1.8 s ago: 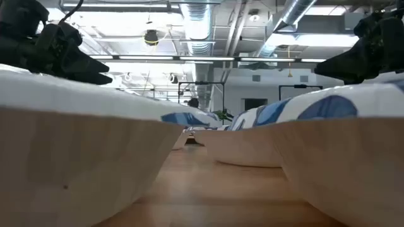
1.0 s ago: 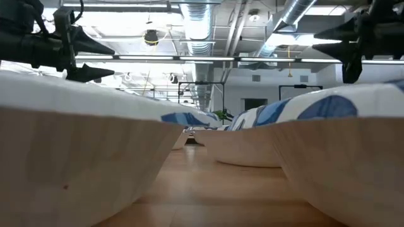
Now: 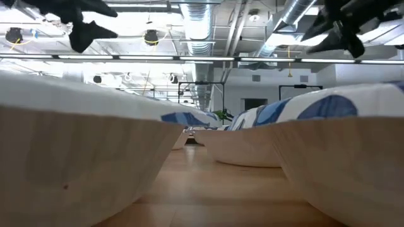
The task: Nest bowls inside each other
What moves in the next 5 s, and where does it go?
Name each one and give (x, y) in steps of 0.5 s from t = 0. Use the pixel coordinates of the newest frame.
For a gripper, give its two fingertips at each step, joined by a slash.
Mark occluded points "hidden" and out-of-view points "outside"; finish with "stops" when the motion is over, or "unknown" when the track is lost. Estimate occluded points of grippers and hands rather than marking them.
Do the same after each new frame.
blue-patterned paper bowl: hidden hidden hidden hidden hidden (256, 123) (243, 108) (223, 87) (208, 94) (195, 108) (182, 122)
blue-patterned paper bowl: (259, 146) (259, 146) (259, 146) (259, 146) (259, 146) (258, 136) (259, 143) stops
robot's left gripper: (119, 39)/(119, 22) (142, 57)/(142, 48) (144, 89)/(146, 84) (151, 87)/(155, 83) (156, 86)/(160, 81) (155, 86)/(159, 83) (155, 86)/(159, 83) (152, 75)/(154, 73) (126, 67)/(128, 64) (105, 73)/(107, 70) (107, 72)/(108, 69)
robot's right gripper: (299, 49)/(309, 58) (288, 85)/(302, 92) (296, 109)/(310, 111) (283, 128)/(298, 131) (283, 142)/(298, 143) (287, 145)/(293, 145) (265, 112)/(265, 112) (245, 93)/(245, 93) (194, 93)/(195, 94) (176, 114)/(177, 114) (177, 119)/(181, 121)

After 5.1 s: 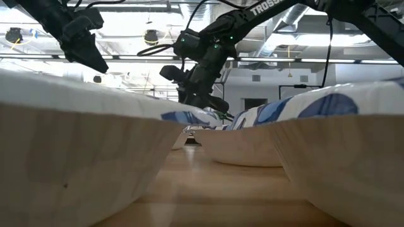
blue-patterned paper bowl: (180, 125) (173, 133) (172, 136) stops
blue-patterned paper bowl: (341, 151) (341, 151) (341, 151) (341, 151) (341, 151) (341, 151) (341, 151) (341, 151) (341, 151) (338, 142) (335, 136)
robot's left gripper: (107, 72)/(108, 69) (106, 72)/(108, 69) (115, 75)/(117, 72) (119, 74)/(121, 71) stops
robot's right gripper: (177, 120)/(182, 122) (190, 124)/(201, 127) (201, 106)/(214, 109) (214, 126)/(227, 127) (214, 126)/(223, 125) (226, 140)/(231, 137) (223, 138)/(224, 134) (212, 129)/(214, 124) (214, 133)/(217, 129) (217, 141)/(220, 136) (213, 135)/(216, 131)

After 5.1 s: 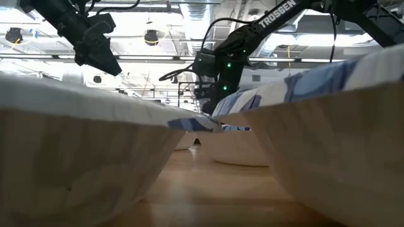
robot's left gripper: (118, 74)/(121, 72) (118, 74)/(121, 72) (123, 70)/(127, 66) (127, 65)/(130, 59) (129, 64)/(132, 58) (117, 75)/(119, 71) (115, 77)/(115, 74) (119, 82)/(119, 81) (122, 89)/(123, 88) (123, 88)/(124, 87) (124, 88)/(125, 86)
robot's right gripper: (215, 135)/(218, 133) (213, 117)/(216, 116) (223, 111)/(235, 115) (240, 114)/(252, 117) (235, 117)/(248, 122) (220, 109)/(228, 113) (230, 117)/(234, 116) (232, 122)/(229, 120) (230, 131)/(229, 128) (231, 137)/(232, 134) (229, 135)/(230, 133)

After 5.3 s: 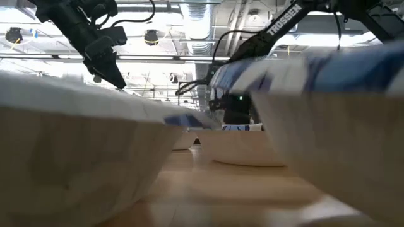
blue-patterned paper bowl: (224, 136) (224, 136) (224, 136) (222, 127) (202, 110) (179, 100) (164, 102) (173, 127) (179, 129) stops
blue-patterned paper bowl: (336, 126) (330, 136) stops
robot's left gripper: (124, 88)/(125, 86) (124, 88)/(126, 86) (124, 88)/(126, 86) (125, 87)/(127, 86) (130, 83)/(132, 81) (121, 68)/(122, 65) (113, 65)/(114, 62) stops
robot's right gripper: (232, 147)/(233, 143) (223, 140)/(225, 136) (224, 140)/(226, 138) (223, 136)/(223, 136) (204, 102)/(204, 102) (187, 85)/(187, 84) (177, 104)/(176, 103) (176, 115)/(175, 115) (175, 116)/(175, 114) (175, 103)/(177, 102) (175, 104)/(177, 104)

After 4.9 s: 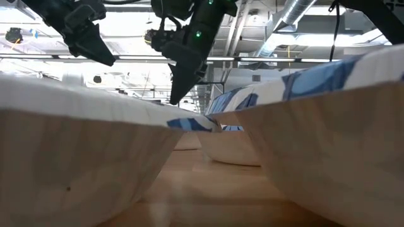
blue-patterned paper bowl: (179, 136) (179, 136) (179, 136) (179, 136) (188, 136) (197, 136) (201, 136) stops
blue-patterned paper bowl: (179, 129) (179, 129) (179, 129) (179, 129) (188, 131) (197, 132) (201, 133) stops
robot's left gripper: (114, 65)/(115, 62) (116, 62)/(118, 59) (121, 57)/(123, 53) (122, 55)/(124, 51) (122, 55)/(124, 51) (122, 55)/(124, 51) (124, 52)/(126, 47) (125, 50)/(126, 44) (126, 51)/(127, 46) stops
robot's right gripper: (173, 103)/(175, 102) (184, 109)/(184, 109) (189, 117)/(189, 117) (197, 126)/(197, 126) (210, 133)/(210, 133) (219, 119)/(220, 119) (227, 98)/(234, 98) (260, 111)/(273, 110) (276, 107)/(288, 110) (280, 132)/(292, 131) (279, 144)/(290, 142)

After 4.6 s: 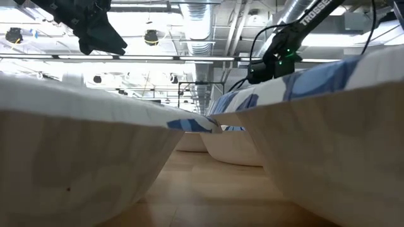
blue-patterned paper bowl: hidden hidden hidden (242, 90) (232, 79) (223, 82) (218, 100) (213, 117) (209, 125) (206, 131) (206, 131)
robot's left gripper: (125, 53)/(127, 47) (125, 53)/(127, 47) (125, 53)/(127, 48) (128, 60)/(130, 56) (134, 60)/(137, 54) (134, 58)/(136, 51) (133, 59)/(135, 53) (133, 60)/(134, 55) (128, 66)/(129, 61) (120, 73)/(121, 69) (120, 82)/(118, 81)
robot's right gripper: (279, 134)/(290, 134) (280, 145)/(289, 143) (285, 141)/(285, 141) (254, 99)/(254, 99) (245, 74)/(244, 74) (245, 84)/(244, 84) (222, 113)/(222, 112) (225, 112)/(222, 111) (224, 112)/(217, 111) (175, 51)/(176, 54) (171, 43)/(177, 56)

